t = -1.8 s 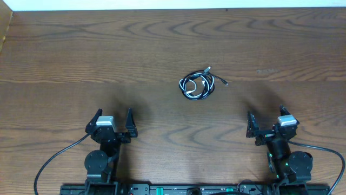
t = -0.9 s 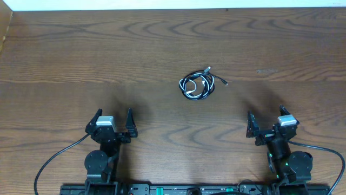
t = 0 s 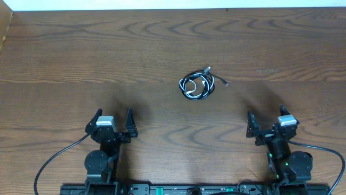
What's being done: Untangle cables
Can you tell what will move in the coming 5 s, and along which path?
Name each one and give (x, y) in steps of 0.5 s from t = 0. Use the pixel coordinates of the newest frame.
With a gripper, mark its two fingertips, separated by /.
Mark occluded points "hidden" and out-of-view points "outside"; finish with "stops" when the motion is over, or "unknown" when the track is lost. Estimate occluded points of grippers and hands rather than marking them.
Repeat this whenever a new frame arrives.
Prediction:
robot's left gripper: (103, 110)/(130, 110) (103, 110)/(130, 110) (103, 110)/(130, 110) (103, 110)/(130, 110) (103, 110)/(130, 110) (103, 110)/(130, 110) (103, 110)/(130, 110) (102, 110)/(130, 110) (102, 110)/(130, 110) (111, 96)/(138, 99) (139, 70)/(163, 75)

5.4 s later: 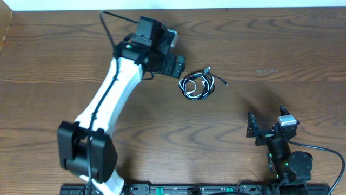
white cable: (197, 85) (197, 85) (197, 85) (197, 85) (197, 85) (197, 84) (198, 82) (197, 84) (203, 83) (209, 86) (209, 83)
long black cable: (198, 84) (198, 84) (198, 84) (198, 84) (198, 84) (199, 84) (200, 82) (198, 83) (202, 81) (209, 85) (209, 81)
short black cable: (198, 84) (198, 84) (198, 84) (198, 84) (198, 84) (198, 84) (199, 82) (198, 83) (203, 81) (209, 85) (209, 81)
robot's left gripper: (162, 60)/(184, 68) (174, 62)/(195, 71) (180, 73)/(195, 80) (178, 68)/(192, 75) (182, 74)/(192, 79) (187, 75)/(193, 78) (190, 75)/(191, 75) (189, 75)/(190, 76) (197, 75)/(198, 75) (203, 76)/(204, 76) (204, 73)/(205, 74)
robot's right gripper: (250, 111)/(279, 106) (249, 111)/(279, 106) (249, 111)/(279, 106) (249, 111)/(279, 106) (250, 111)/(279, 106) (250, 111)/(279, 106) (250, 111)/(279, 106) (244, 113)/(270, 106) (240, 102)/(263, 97) (230, 90)/(238, 90) (218, 85)/(224, 86)

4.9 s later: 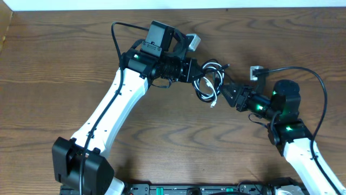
white cable: (209, 83) (209, 84) (209, 86) (212, 88) (219, 90) (219, 92) (215, 96) hidden hidden hidden (215, 117)
long black cable: (209, 81) (208, 82) (209, 84) (211, 85) (218, 87) (219, 90) (213, 94) (188, 94) (154, 85) (173, 93) (201, 111)
short black cable: (209, 81) (209, 82) (209, 84) (211, 85) (218, 87) (219, 90) (213, 95) hidden hidden hidden (208, 114)
robot's left gripper: (203, 73)/(204, 73) (205, 75)/(206, 76) (210, 78)/(210, 78) (210, 80)/(210, 80) (219, 90)/(220, 90) (218, 89)/(219, 89) (192, 85)/(193, 85) (177, 85)/(178, 85) (140, 77)/(141, 77) (183, 85)/(185, 86) (206, 87)/(207, 88)
robot's right gripper: (220, 86)/(226, 86) (217, 90)/(220, 92) (218, 84)/(222, 87) (218, 83)/(223, 86) (219, 77)/(226, 80) (221, 88)/(224, 89) (225, 95)/(225, 95) (228, 104)/(228, 104) (252, 106)/(252, 106) (242, 95)/(249, 98) (233, 96)/(241, 99)

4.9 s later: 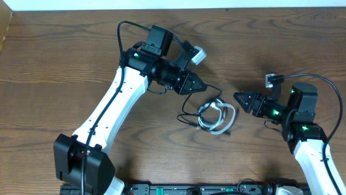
white cable: (216, 116) (211, 120) (206, 118) (215, 107) (206, 100) (193, 94) (180, 88) (183, 88) (189, 89) (211, 87) (228, 89)
long black cable: (201, 110) (198, 113) (194, 109) (186, 107) (180, 105) (175, 103) (169, 101) (169, 101) (170, 102) (185, 102) (199, 104)
short black cable: (208, 113) (205, 116) (200, 112) (190, 100) (183, 96) (178, 94) (172, 91) (173, 91) (176, 91) (192, 91) (207, 95)
robot's left gripper: (205, 87)/(205, 88) (204, 86)/(205, 87) (187, 84)/(188, 85) (152, 80)/(154, 80) (143, 76)/(145, 76) (162, 80)/(164, 80) (163, 80)/(165, 81) (163, 80)/(165, 81) (163, 80)/(164, 81) (138, 73)/(139, 73) (163, 75)/(174, 80)
robot's right gripper: (235, 94)/(243, 96) (229, 110)/(237, 116) (221, 115)/(221, 115) (247, 100)/(247, 100) (266, 103)/(269, 106) (228, 88)/(234, 89) (194, 89)/(200, 91) (183, 87)/(189, 89) (188, 91)/(188, 91) (231, 83)/(231, 83) (234, 85)/(234, 85)

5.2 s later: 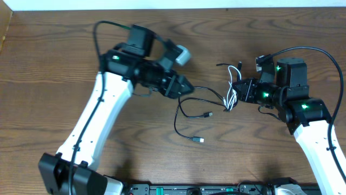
white cable: (232, 91) (234, 89) (238, 86) (240, 83) (245, 84) (254, 91) (253, 89) (249, 82) (249, 78) (246, 78) (222, 76)
long black cable: (202, 106) (203, 105) (205, 103) (210, 102) (216, 101) (224, 101) (224, 100) (221, 99) (221, 96) (222, 95) (213, 99)
short black cable: (211, 99) (212, 97) (214, 95) (218, 93) (223, 93) (231, 93) (230, 93) (226, 91) (226, 89) (226, 88) (214, 89)
robot's left gripper: (184, 82)/(193, 89) (209, 84)/(216, 92) (234, 88)/(240, 93) (236, 91)/(243, 94) (236, 96)/(236, 96) (224, 88)/(225, 88) (242, 96)/(246, 98) (245, 95)/(250, 98) (245, 83)/(251, 86) (244, 91)/(246, 92) (218, 82)/(219, 83)
robot's right gripper: (234, 85)/(234, 85) (244, 80)/(244, 80) (240, 79)/(240, 79) (241, 78)/(241, 78) (245, 78)/(245, 78) (263, 91)/(263, 91) (260, 88)/(260, 88) (248, 79)/(248, 79) (246, 78)/(246, 78) (247, 78)/(247, 78) (272, 93)/(272, 93)

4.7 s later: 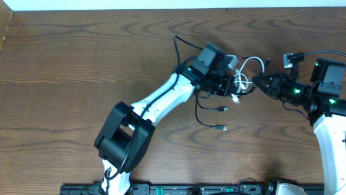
white cable: (244, 79) (208, 74) (203, 80) (204, 81) (207, 82) (204, 84) (202, 87) (188, 88) (181, 86) (175, 84) (170, 91)
long black cable: (223, 95) (207, 101) (194, 107) (193, 107) (193, 106) (190, 104) (188, 103) (185, 114) (189, 116) stops
short black cable: (227, 88) (205, 90) (189, 101) (190, 100) (190, 100) (190, 98) (188, 97) (174, 106) (170, 107) (168, 106) (167, 108)
robot's left gripper: (235, 89)/(236, 89) (212, 79)/(212, 79) (206, 85)/(207, 85) (209, 86)/(210, 87) (209, 86)/(210, 87) (210, 84)/(210, 85) (206, 82)/(207, 82) (194, 74)/(195, 73) (190, 67)/(190, 66) (181, 73)/(181, 72) (177, 80)/(177, 79)
robot's right gripper: (254, 79)/(254, 79) (280, 97)/(284, 99) (242, 79)/(251, 79) (212, 79)/(220, 80) (217, 88)/(221, 90) (256, 103)/(260, 105) (237, 81)/(252, 81) (223, 80)/(235, 80) (202, 83)/(214, 82) (188, 85)/(195, 82) (196, 82)/(196, 82)

